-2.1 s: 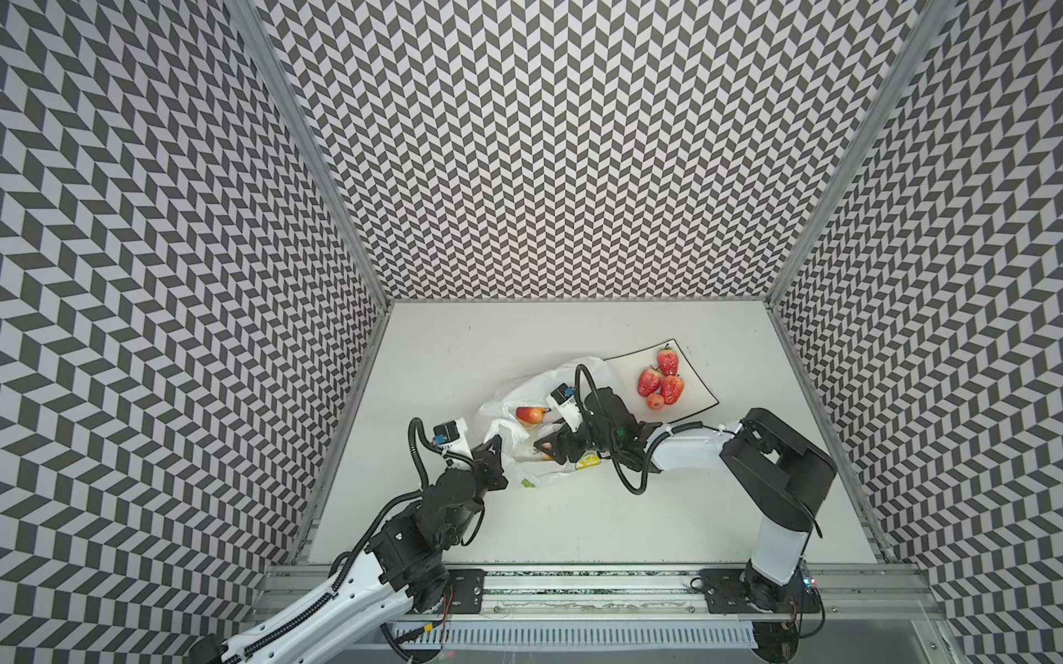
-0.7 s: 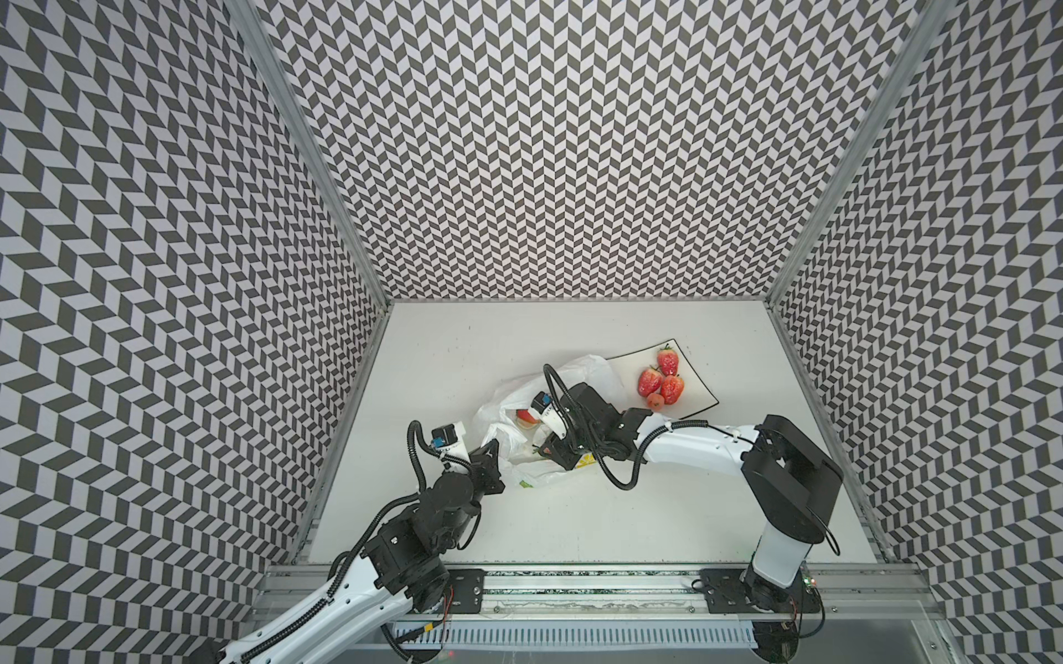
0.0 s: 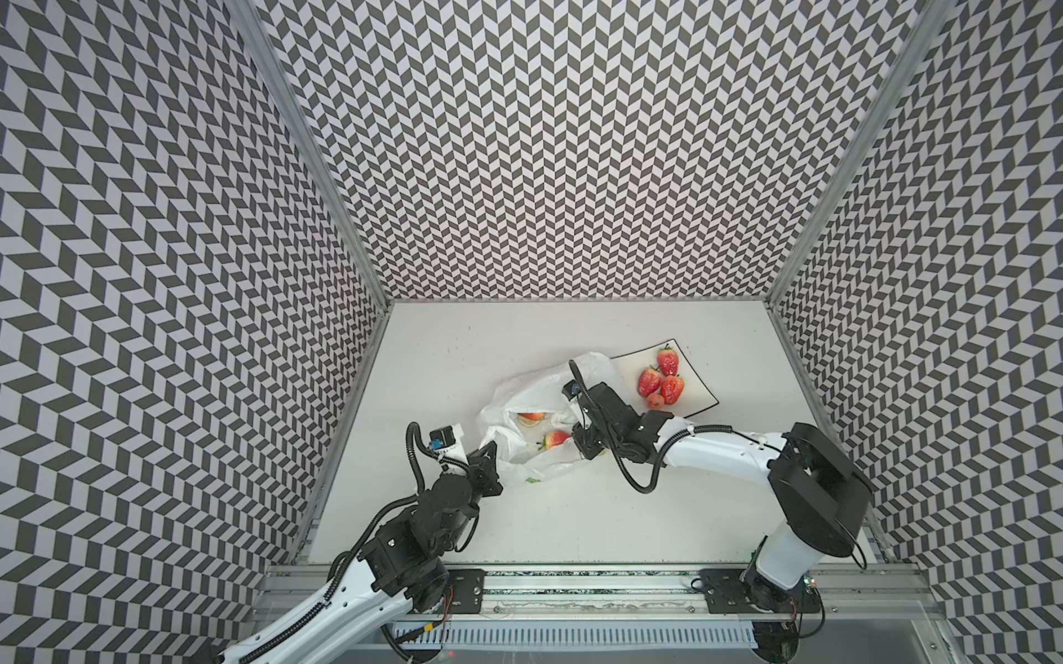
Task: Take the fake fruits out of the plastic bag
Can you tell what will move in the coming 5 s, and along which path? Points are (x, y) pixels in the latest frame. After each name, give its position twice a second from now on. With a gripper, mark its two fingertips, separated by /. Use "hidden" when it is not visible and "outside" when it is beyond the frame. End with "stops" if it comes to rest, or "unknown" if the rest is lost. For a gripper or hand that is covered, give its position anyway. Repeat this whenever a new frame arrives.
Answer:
red fake strawberry: (555, 438) (555, 442) hidden hidden hidden hidden (587, 401) (649, 381) (688, 383) (684, 380) hidden
robot's right gripper: (575, 430)/(581, 424) (581, 433)/(595, 424) (549, 436)/(556, 425) (541, 447)/(553, 428) (549, 451)/(564, 430) (541, 439)/(551, 424) (558, 430)/(570, 416) (667, 371)/(683, 374) (680, 374)/(696, 381) (683, 361)/(706, 371) (586, 392)/(599, 382)

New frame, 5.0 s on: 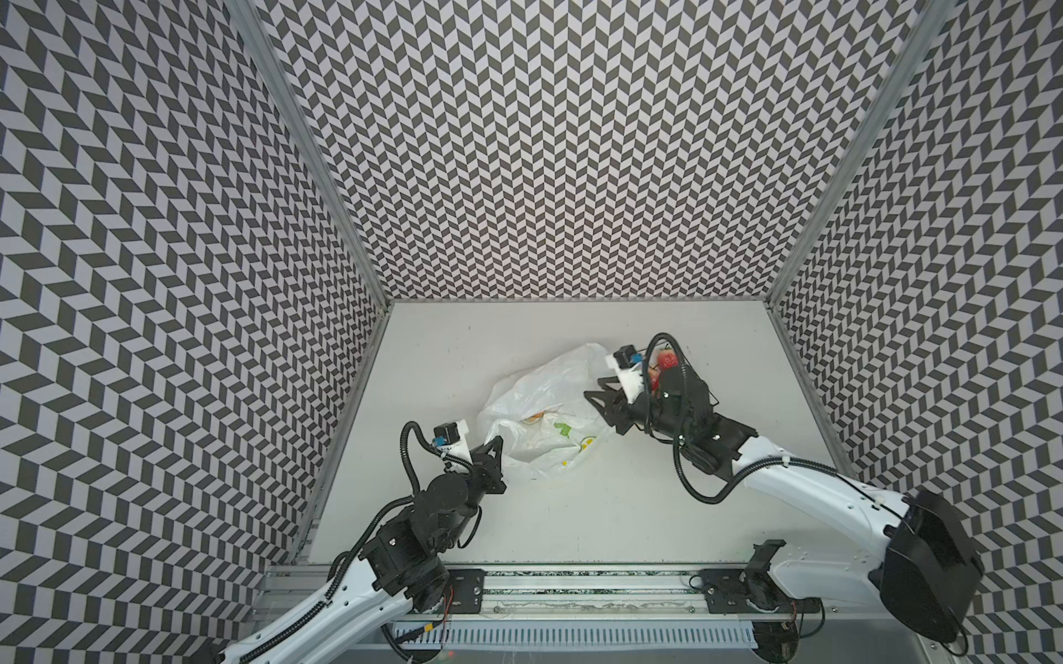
white plastic bag: (550, 410) (546, 407) (542, 400) (535, 396) (536, 402) (539, 406) (539, 402) (533, 399) stops
red-yellow fake peach: (536, 415) (535, 415) hidden hidden (530, 410) (529, 409) (526, 410) (519, 413) stops
robot's right gripper: (586, 392)/(599, 382) (535, 418)/(547, 405) (519, 408)/(541, 390) (512, 404)/(534, 387) (515, 407)/(527, 397) (523, 416)/(538, 399) (521, 405)/(540, 395) (515, 397)/(539, 385) (520, 417)/(540, 400) (508, 417)/(526, 394) (499, 415)/(519, 391)

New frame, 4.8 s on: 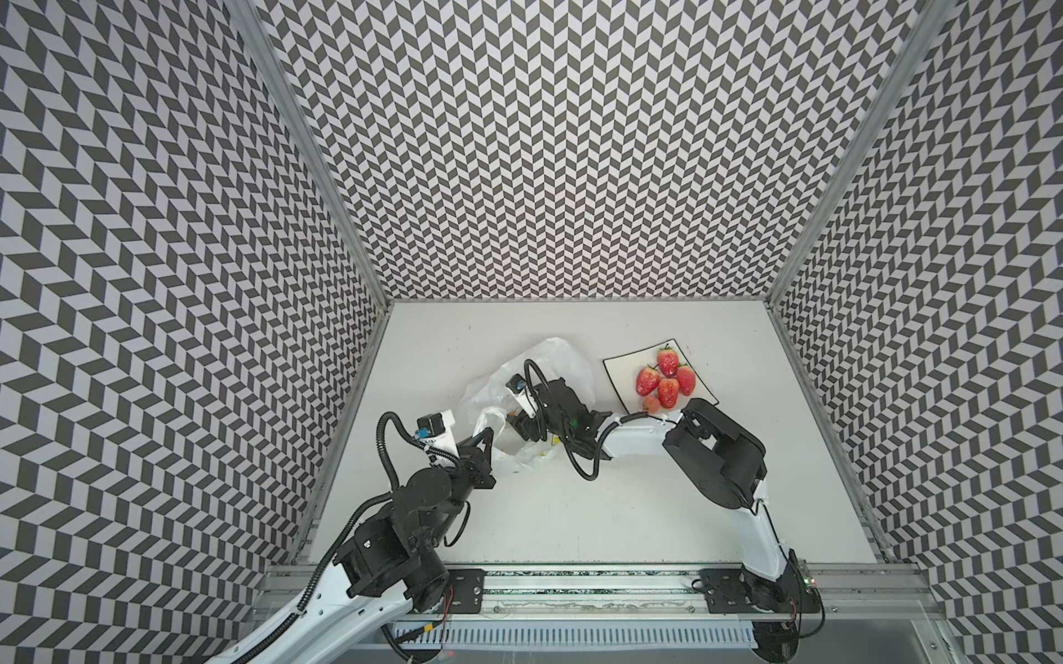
red-yellow fake peach: (515, 415) hidden hidden (534, 424) (538, 408) (538, 407) (540, 407) (541, 400) (540, 392) (633, 349) (621, 354)
robot's right gripper: (505, 417)/(522, 394) (481, 402)/(501, 382) (493, 402)/(503, 392) (521, 410)/(529, 401) (536, 418)/(548, 404) (528, 416)/(545, 397) (534, 418)/(546, 404) (533, 420)/(543, 403) (523, 404)/(532, 384) (619, 356)/(637, 352) (613, 357)/(630, 355)

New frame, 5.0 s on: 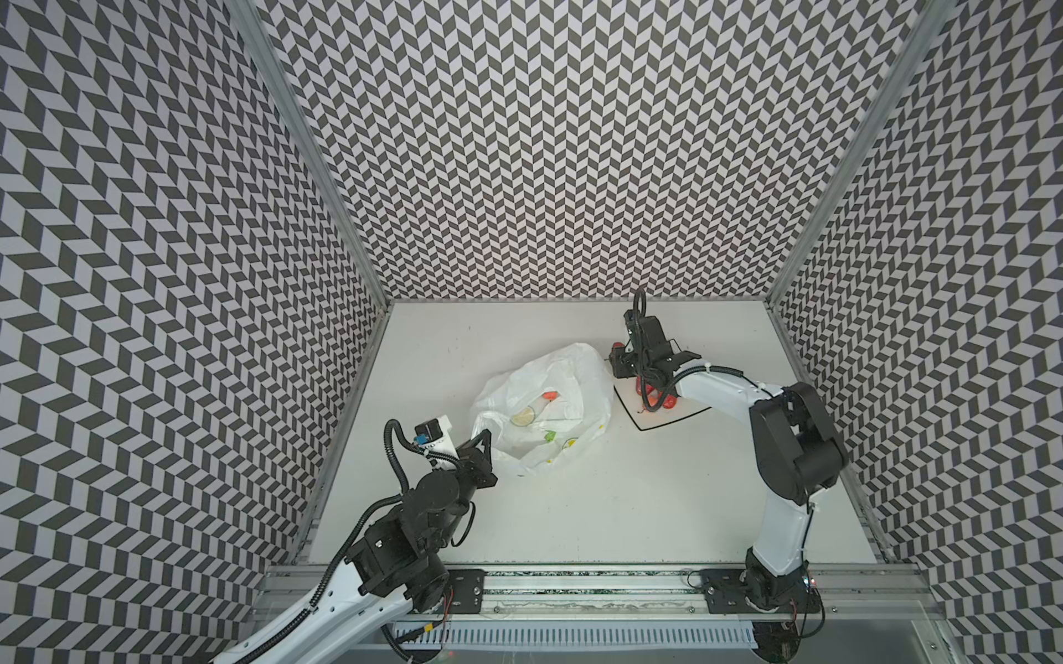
white plastic bag: (543, 408) (543, 408) (543, 408) (541, 407) (538, 403) (535, 396) (535, 395) (536, 397) (536, 395) (523, 387) (523, 388)
robot's left gripper: (488, 432)/(489, 432) (488, 432)/(489, 432) (489, 432)/(489, 432) (488, 432)/(489, 431) (490, 429)/(491, 429) (493, 431)/(493, 430) (494, 431)/(495, 431) (491, 428)/(491, 428) (496, 430)/(497, 430) (496, 431)/(513, 429) (455, 380)/(501, 378)
robot's right gripper: (613, 357)/(630, 355) (610, 369)/(634, 367) (616, 354)/(635, 351) (542, 397)/(552, 387) (538, 393)/(555, 383) (541, 387)/(560, 378) (542, 383)/(553, 379) (538, 395)/(548, 387) (531, 380)/(552, 374) (523, 368)/(546, 364) (522, 372)/(547, 366)

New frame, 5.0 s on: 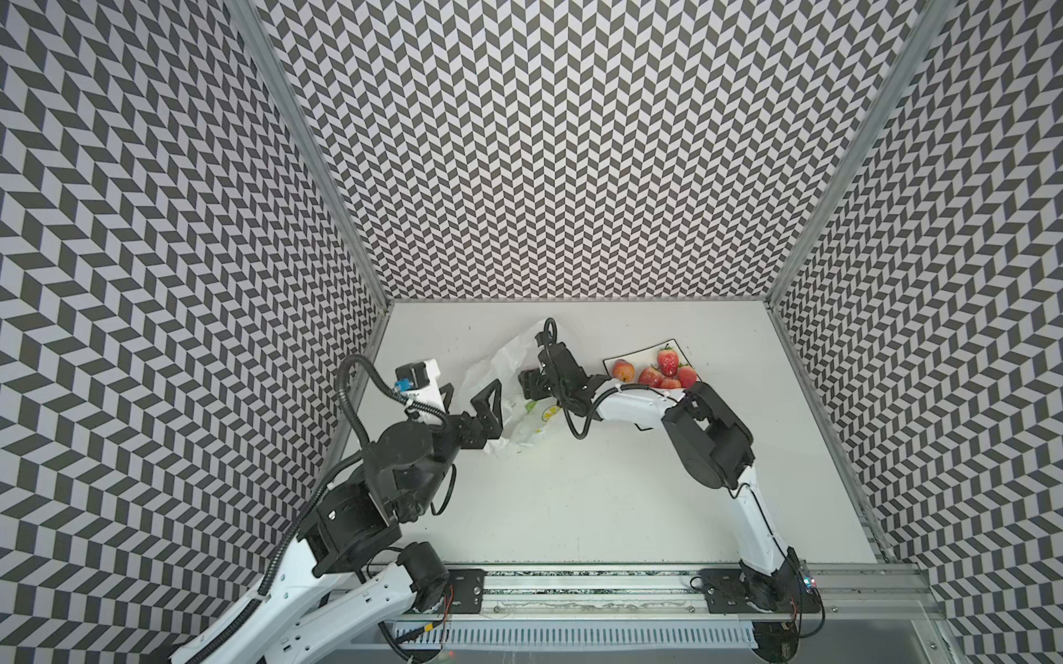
small orange-red fake fruit: hidden hidden hidden (531, 372) (531, 364) hidden hidden (536, 397) hidden hidden hidden
robot's left gripper: (455, 385)/(499, 382) (498, 338)/(539, 358) (496, 354)/(527, 379) (511, 351)/(518, 357) (523, 341)/(523, 341) (527, 341)/(528, 342) (516, 341)/(517, 341) (505, 339)/(505, 339) (503, 344)/(504, 345) (502, 346)/(503, 346) (509, 356)/(510, 357)
robot's right gripper: (522, 374)/(547, 368) (563, 363)/(584, 365) (576, 359)/(596, 361) (579, 360)/(599, 361) (565, 370)/(581, 368) (543, 396)/(562, 391) (546, 381)/(547, 380) (562, 333)/(562, 333) (574, 373)/(577, 372) (578, 387)/(591, 374) (528, 413)/(537, 397)

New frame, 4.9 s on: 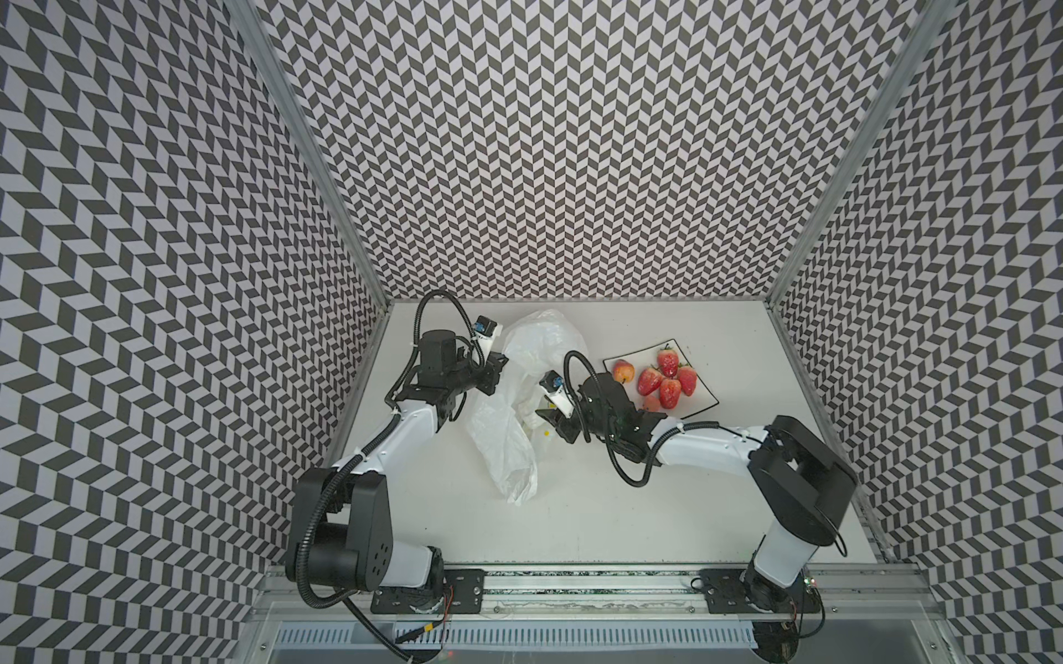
white plastic bag: (525, 393) (526, 391) (532, 382) (532, 377) (536, 379) (544, 382) (560, 392) (555, 394) (551, 396) (547, 393) (543, 388)
robot's left gripper: (508, 356)/(509, 357) (515, 358)/(515, 358) (520, 353)/(521, 354) (519, 352)/(520, 352) (518, 349)/(519, 350) (539, 348)/(539, 348) (527, 363)/(528, 363) (526, 365)/(526, 365) (526, 365)/(526, 365) (524, 364)/(525, 364) (506, 362)/(506, 362)
robot's right gripper: (536, 412)/(544, 399) (503, 411)/(517, 390) (480, 401)/(500, 384) (487, 389)/(492, 386) (518, 400)/(524, 396) (505, 394)/(528, 382) (523, 405)/(546, 394) (521, 425)/(536, 411) (527, 444)/(539, 431) (529, 443)/(537, 434) (562, 425)/(572, 417)

